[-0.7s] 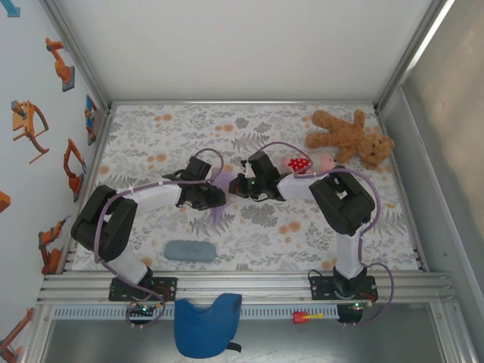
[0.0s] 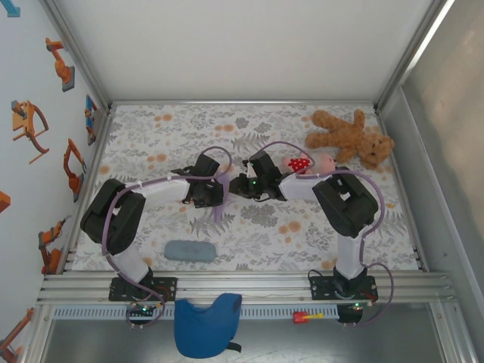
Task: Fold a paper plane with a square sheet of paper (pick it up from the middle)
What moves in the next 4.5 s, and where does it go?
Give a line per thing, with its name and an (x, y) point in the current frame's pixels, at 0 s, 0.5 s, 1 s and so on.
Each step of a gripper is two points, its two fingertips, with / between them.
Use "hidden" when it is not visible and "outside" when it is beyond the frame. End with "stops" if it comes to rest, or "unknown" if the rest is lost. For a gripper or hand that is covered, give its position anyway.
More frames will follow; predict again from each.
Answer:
purple folded paper plane: (219, 193) (219, 182) (220, 172) (221, 162) stops
robot's left gripper: (219, 201)/(220, 201) (220, 181)/(221, 181) (220, 171)/(224, 172) (218, 170)/(225, 170) (217, 163)/(228, 163) (175, 155)/(201, 149) (122, 183)/(150, 175) (126, 181)/(152, 177) (132, 173)/(157, 171) (136, 170)/(161, 169)
robot's right gripper: (229, 189)/(232, 190) (260, 171)/(269, 174) (282, 174)/(293, 177) (286, 177)/(297, 180) (291, 175)/(303, 178) (315, 160)/(342, 166) (348, 181)/(376, 192) (345, 183)/(371, 192) (338, 172)/(363, 178) (332, 168)/(358, 174)

